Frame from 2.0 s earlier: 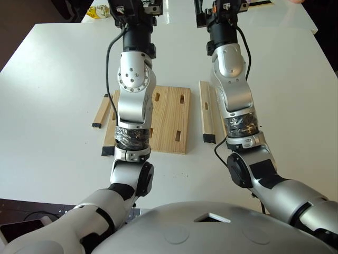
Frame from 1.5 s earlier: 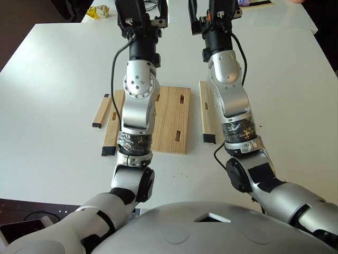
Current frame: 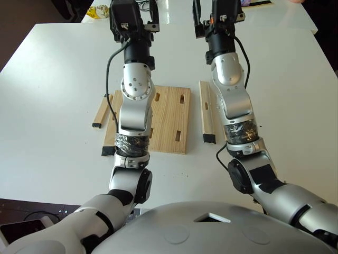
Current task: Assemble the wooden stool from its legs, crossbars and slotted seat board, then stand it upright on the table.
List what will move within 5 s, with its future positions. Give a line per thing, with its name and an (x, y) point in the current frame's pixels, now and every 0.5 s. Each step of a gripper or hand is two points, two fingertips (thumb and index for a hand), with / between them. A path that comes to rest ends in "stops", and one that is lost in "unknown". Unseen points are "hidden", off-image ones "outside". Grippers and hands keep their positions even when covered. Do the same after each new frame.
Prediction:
short wooden crossbar with black ends: (102, 111) (102, 111) hidden (102, 111) (102, 111) (102, 111) (102, 111) (102, 111) (97, 98) (105, 48) (142, 16)
left gripper: (119, 0)/(153, 0) (126, 3)/(157, 2) (108, 32)/(134, 35) (81, 89)/(101, 93) (94, 101)/(111, 106) (96, 104)/(111, 108) (97, 107)/(111, 110) (98, 111)/(109, 114) (91, 102)/(101, 104) (98, 57)/(109, 59) (133, 27)/(144, 32)
right gripper: (195, 0)/(230, 0) (198, 0)/(232, 0) (211, 0)/(245, 0) (224, 0)/(259, 0) (226, 0)/(261, 0) (226, 3)/(259, 1) (225, 5)/(257, 2) (225, 8)/(257, 4) (227, 10)/(258, 7) (215, 12)/(240, 5) (196, 20)/(207, 9)
human hand: outside (322, 33)/(326, 36) (317, 18)/(318, 23) outside outside outside outside outside outside outside outside

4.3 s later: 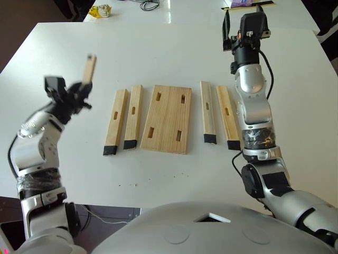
short wooden crossbar with black ends: (88, 74) (130, 9) (160, 25) (190, 42) (199, 49) (200, 54) (205, 57) (218, 75) (234, 89) (232, 95) (232, 103)
left gripper: (82, 82)/(92, 83) (123, 20)/(134, 23) (148, 38)/(158, 45) (174, 57)/(183, 67) (182, 63)/(189, 74) (184, 67)/(191, 78) (177, 81)/(184, 94) (175, 80)/(184, 90) (175, 62)/(190, 66) (162, 55)/(176, 55) (159, 54)/(173, 53)
right gripper: (228, 10)/(258, 5) (197, 15)/(212, 5) (194, 27)/(199, 14) (191, 39)/(186, 24) (194, 41)/(189, 31) (195, 44)/(192, 37) (202, 48)/(201, 39) (214, 72)/(213, 62) (228, 92)/(227, 82) (227, 97)/(226, 88) (226, 106)/(224, 97)

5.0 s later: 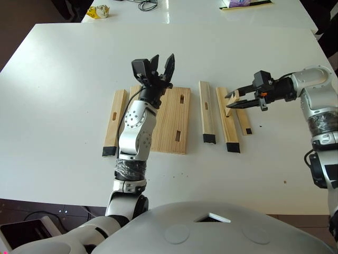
left gripper: (159, 54)/(173, 53) (160, 55)/(174, 54) (160, 57)/(174, 56) (158, 61)/(172, 60) (156, 63)/(170, 62) (155, 63)/(168, 62) (153, 63)/(167, 62) (151, 62)/(165, 61) (137, 63)/(151, 60) (118, 69)/(131, 64) (117, 73)/(130, 68)
right gripper: (226, 106)/(224, 97) (225, 106)/(224, 96) (225, 105)/(224, 94) (227, 102)/(227, 87) (225, 89)/(227, 71) (220, 59)/(225, 41) (214, 47)/(222, 29) (208, 59)/(217, 45) (229, 83)/(232, 62) (230, 124)/(233, 108) (225, 131)/(231, 119)

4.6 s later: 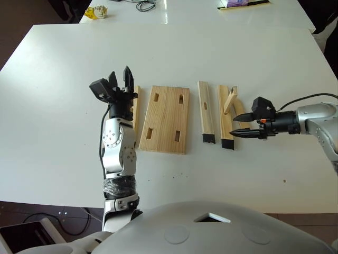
short wooden crossbar with black ends: (230, 101) (230, 101) (231, 101) (231, 101) (230, 101) (232, 96) (236, 63) (239, 17) (227, 2) (229, 16) (231, 26)
slotted wooden leg with black tip: (226, 117) (226, 117) (226, 117) (226, 117) (226, 116) (226, 111) (220, 83) (214, 41) (209, 30) (185, 40) (180, 52)
left gripper: (114, 71)/(127, 66) (118, 73)/(131, 68) (122, 75)/(135, 71) (123, 76)/(137, 72) (123, 77)/(136, 72) (121, 76)/(134, 71) (115, 72)/(128, 66) (131, 61)/(142, 57) (158, 52)/(169, 57) (168, 52)/(179, 64) (174, 59)/(186, 73)
right gripper: (229, 133)/(233, 119) (224, 130)/(231, 119) (218, 127)/(229, 119) (218, 127)/(231, 121) (222, 130)/(235, 123) (225, 123)/(238, 117) (220, 95)/(229, 91) (214, 57)/(223, 54) (213, 49)/(222, 39) (212, 70)/(217, 55) (212, 82)/(214, 65)

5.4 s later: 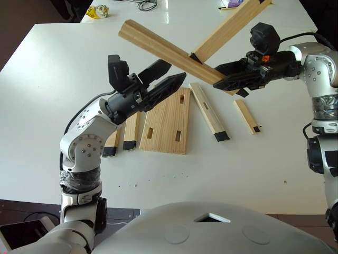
short wooden crossbar with black ends: (231, 28) (232, 30) (231, 35) (230, 37) (227, 38) (219, 38) (203, 46) (178, 71) (165, 93) (157, 98) (154, 103)
slotted wooden leg with black tip: (181, 58) (181, 57) (180, 66) (180, 70) (179, 71) (172, 70) (160, 72) (138, 82) (125, 93) (117, 95) (115, 99)
left gripper: (172, 61)/(186, 74) (170, 57)/(183, 69) (173, 60)/(185, 69) (177, 58)/(186, 68) (178, 56)/(185, 66) (172, 55)/(178, 65) (161, 59)/(167, 69) (143, 71)/(148, 83) (133, 83)/(136, 97) (127, 86)/(129, 101) (124, 90)/(126, 106)
right gripper: (213, 85)/(214, 68) (213, 87)/(214, 69) (213, 93)/(213, 74) (213, 95)/(212, 76) (213, 96)/(212, 77) (212, 96)/(208, 77) (215, 98)/(211, 79) (222, 103)/(223, 84) (226, 105)/(231, 88) (228, 105)/(234, 88) (229, 106)/(236, 88)

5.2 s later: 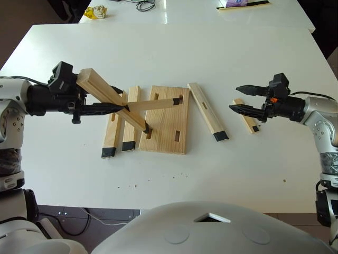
short wooden crossbar with black ends: (153, 105) (156, 109) (156, 114) (163, 115) (171, 115) (174, 120) (178, 121) (179, 120) (179, 117) (173, 115) (174, 121)
slotted wooden leg with black tip: (114, 101) (116, 104) (116, 108) (123, 109) (132, 110) (136, 114) (140, 115) (142, 115) (143, 114) (136, 110) (137, 116)
slotted wooden seat board: (166, 120) (166, 120) (165, 120) (170, 120) (175, 120) (176, 119) (178, 117) (178, 116) (177, 113) (173, 111) (174, 116)
left gripper: (123, 92)/(125, 107) (126, 96)/(127, 111) (127, 100)/(127, 116) (134, 101)/(134, 117) (142, 102)/(142, 117) (147, 107)/(146, 123) (151, 108)/(151, 125) (153, 109)/(153, 125) (153, 107)/(155, 124) (147, 104)/(147, 119) (148, 110)/(148, 126)
right gripper: (229, 106)/(236, 88) (229, 106)/(236, 88) (228, 107)/(235, 89) (227, 107)/(234, 89) (226, 107)/(232, 90) (222, 108)/(229, 90) (218, 112)/(226, 95) (215, 112)/(223, 95) (213, 110)/(220, 93) stops

